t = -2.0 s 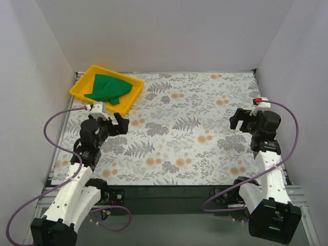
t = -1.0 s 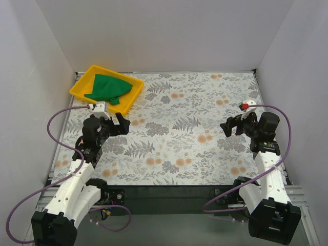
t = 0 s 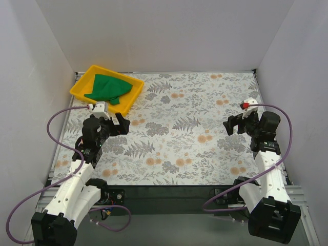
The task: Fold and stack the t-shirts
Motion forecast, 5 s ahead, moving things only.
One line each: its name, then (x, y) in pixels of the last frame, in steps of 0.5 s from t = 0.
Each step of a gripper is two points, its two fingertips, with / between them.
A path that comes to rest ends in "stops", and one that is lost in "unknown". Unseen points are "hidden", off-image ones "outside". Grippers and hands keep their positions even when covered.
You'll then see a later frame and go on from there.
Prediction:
robot's right gripper: (224, 122)/(240, 115) (233, 113)/(251, 111) (228, 116)/(245, 114) (219, 129)/(235, 126) (219, 125)/(235, 121) stops

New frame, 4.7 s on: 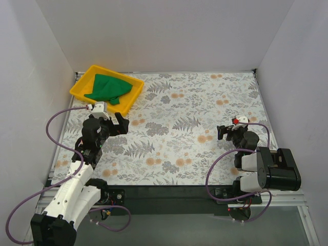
green t-shirt: (108, 88) (108, 88) (108, 88) (108, 88) (108, 88) (108, 88) (113, 89) (130, 101) (159, 112) (178, 111) (178, 124)
robot's left gripper: (111, 121)/(129, 120) (111, 121)/(129, 120) (111, 121)/(129, 120) (112, 117)/(129, 114) (110, 104)/(122, 96) (103, 100)/(115, 93) (110, 93)/(111, 93) (133, 81)/(134, 81) (169, 105)/(170, 106) (185, 87)/(186, 88) (162, 119)/(172, 120)
robot's right gripper: (219, 125)/(235, 121) (219, 125)/(235, 121) (217, 123)/(232, 119) (212, 107)/(225, 96) (206, 129)/(216, 117) (207, 128)/(216, 117) (209, 127)/(218, 116) (212, 126)/(222, 115) (216, 127)/(227, 116) stops

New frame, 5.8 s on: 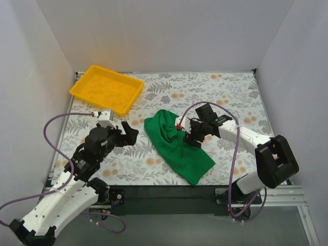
green t-shirt: (178, 146) (178, 146) (178, 146) (178, 145) (194, 135) (195, 136) (202, 133) (205, 132) (205, 129) (198, 126) (198, 131)
robot's left gripper: (121, 130)/(138, 130) (119, 131)/(136, 131) (119, 131)/(136, 131) (120, 131)/(137, 131) (143, 140)/(156, 140) (162, 159)/(174, 161) (188, 164)/(201, 170) (193, 164)/(195, 164) (187, 128)/(189, 128) (166, 133)/(167, 133) (163, 136)/(164, 136)
robot's right gripper: (189, 145)/(190, 133) (183, 124)/(186, 113) (182, 122)/(187, 117) (187, 113)/(187, 113) (222, 79)/(222, 79) (228, 86)/(228, 86) (230, 92)/(230, 92) (235, 92)/(235, 92) (247, 90)/(247, 90) (253, 90)/(253, 90) (249, 97)/(249, 97)

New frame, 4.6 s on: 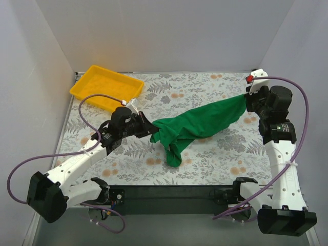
green t-shirt: (196, 126) (199, 133) (192, 137) (190, 140) (190, 140) (190, 140) (190, 140) (189, 140) (188, 139) (184, 138) (183, 137)
robot's left gripper: (158, 130)/(159, 129) (162, 138)/(163, 138) (145, 135)/(153, 128) (131, 115)/(143, 110) (139, 145)/(147, 140) (154, 150)/(164, 148) (158, 146)/(165, 147) (159, 140)/(161, 140) (151, 118)/(152, 118) (154, 111)/(156, 110) (154, 110)/(155, 110)
robot's right gripper: (248, 94)/(248, 94) (252, 95)/(252, 95) (227, 94)/(230, 93) (217, 111)/(225, 103) (196, 137)/(198, 126) (200, 140)/(203, 130) (202, 139)/(205, 130) (202, 138)/(206, 130) (205, 139)/(209, 130) (209, 141)/(213, 132) (214, 148)/(218, 140)

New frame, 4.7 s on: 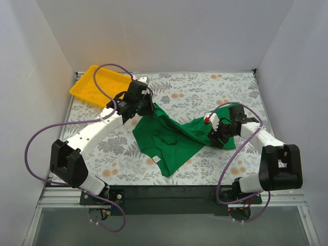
green t-shirt: (183, 137) (183, 137) (185, 132) (191, 120) (212, 126) (194, 140) (188, 150) (188, 149) (188, 149) (193, 149) (199, 149)
robot's left gripper: (154, 110)/(155, 110) (154, 110)/(155, 110) (153, 111)/(154, 110) (146, 93)/(148, 93) (136, 78)/(136, 79) (148, 81)/(149, 82) (155, 101)/(165, 98) (140, 87)/(153, 84) (139, 145)/(148, 140) stops
robot's right gripper: (211, 145)/(215, 136) (215, 149)/(218, 140) (218, 143)/(218, 143) (246, 88)/(246, 88) (301, 74)/(301, 74) (261, 80)/(261, 80) (230, 104)/(238, 97) (231, 116)/(242, 108) (234, 149)/(241, 145) (243, 154)/(243, 154) (256, 157)/(266, 152)

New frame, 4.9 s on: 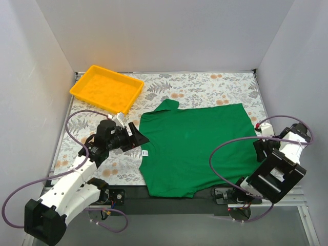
green t-shirt: (199, 149) (199, 149) (199, 149) (199, 149) (199, 149) (195, 139) (193, 137) stops
robot's left gripper: (139, 144)/(149, 139) (145, 121)/(156, 119) (154, 112)/(163, 116) (154, 108)/(161, 114) (156, 109)/(157, 110) (153, 91)/(154, 91) (145, 80)/(158, 83) (120, 82)/(132, 81) (129, 99)/(139, 99) (133, 106)/(136, 107) (124, 118)/(126, 120)
robot's right gripper: (257, 160)/(268, 155) (227, 117)/(233, 114) (224, 115)/(231, 112) (224, 115)/(231, 112) (225, 115)/(231, 112) (225, 115)/(231, 112) (223, 118)/(229, 115) (204, 129)/(209, 123) (205, 132)/(209, 126) stops

